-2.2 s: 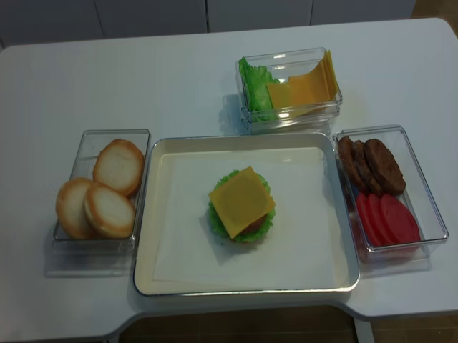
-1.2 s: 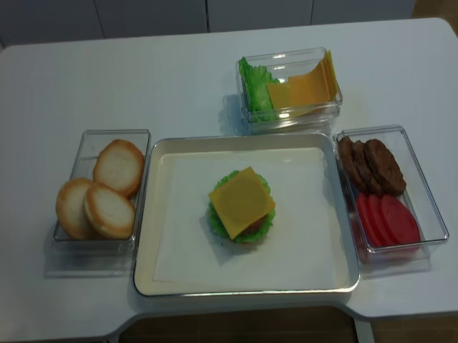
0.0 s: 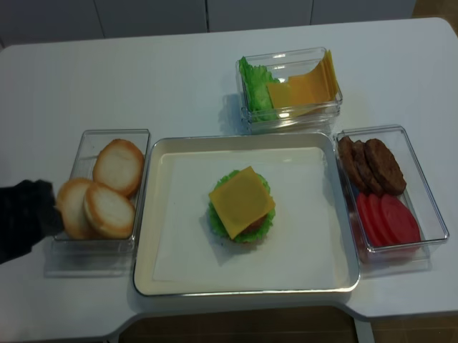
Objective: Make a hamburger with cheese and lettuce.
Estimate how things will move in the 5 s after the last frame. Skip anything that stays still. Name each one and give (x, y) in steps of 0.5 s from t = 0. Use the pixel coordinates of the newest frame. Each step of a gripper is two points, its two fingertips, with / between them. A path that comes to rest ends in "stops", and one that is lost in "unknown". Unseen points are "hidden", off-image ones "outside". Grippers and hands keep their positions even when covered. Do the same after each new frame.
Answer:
sesame top bun: (110, 211) (110, 211) (110, 211) (110, 211) (110, 211) (111, 209) (111, 208) (110, 199) (105, 183) (106, 160) (120, 141)
black robot gripper: (60, 222)/(32, 242) (80, 208)/(53, 231) (97, 196)/(71, 223) (101, 201)/(76, 225) (104, 204)/(81, 228) (107, 209)/(90, 225) (107, 211)/(94, 223) (104, 201)/(92, 213) (97, 184)/(84, 195) (103, 156)/(87, 167) (122, 137)/(104, 141)

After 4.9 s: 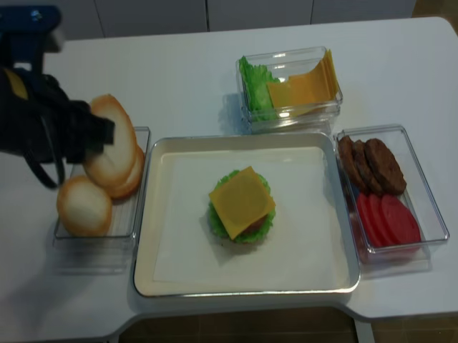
sesame top bun: (110, 141) (152, 141) (198, 120) (236, 143) (254, 156) (234, 154) (228, 164) (226, 173) (231, 180) (237, 181) (240, 181)
black robot gripper: (112, 133)/(93, 143) (153, 149)/(138, 134) (202, 130)/(188, 109) (237, 151)/(231, 131) (253, 164)/(252, 145) (235, 164)/(232, 145) (230, 173)/(225, 154) (228, 182)/(223, 163) (233, 189)/(232, 170) (237, 191)/(237, 172) (240, 191)/(240, 172)

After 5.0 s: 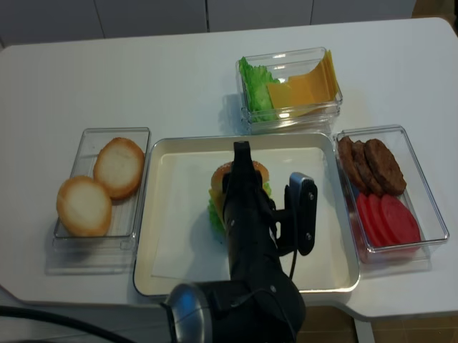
sesame top bun: (240, 181) (241, 168) (240, 179) (238, 179) (238, 182) (238, 185) (241, 190) (241, 192) (242, 195) stops
black robot gripper: (240, 191)/(240, 172) (241, 179)/(241, 160) (240, 189)/(238, 170) (239, 190)/(237, 169) (238, 192)/(235, 171) (239, 194)/(236, 173) (240, 200)/(237, 177) (240, 201)/(237, 175) (241, 204)/(238, 174) (241, 206)/(238, 169) (241, 208)/(237, 167)

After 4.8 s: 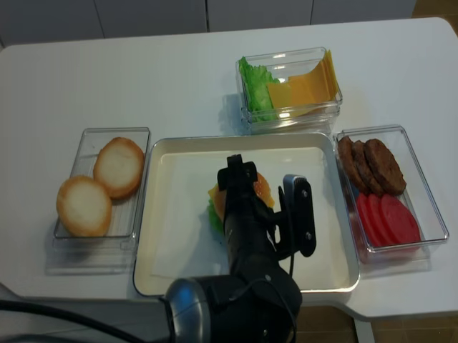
black robot gripper: (241, 207)/(237, 167) (241, 209)/(237, 167) (241, 211)/(237, 167) (241, 212)/(237, 168) (241, 214)/(236, 170) (241, 218)/(235, 173) (242, 223)/(235, 178) (243, 227)/(236, 181) (245, 227)/(237, 181) (230, 204)/(220, 163) (192, 214)/(198, 173)

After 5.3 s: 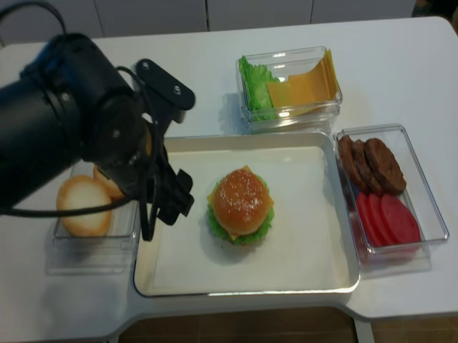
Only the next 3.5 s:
black robot gripper: (167, 220)/(185, 179) (118, 217)/(131, 176) (67, 245)/(75, 200) (26, 282)/(37, 235) (0, 304)/(14, 265) outside outside outside

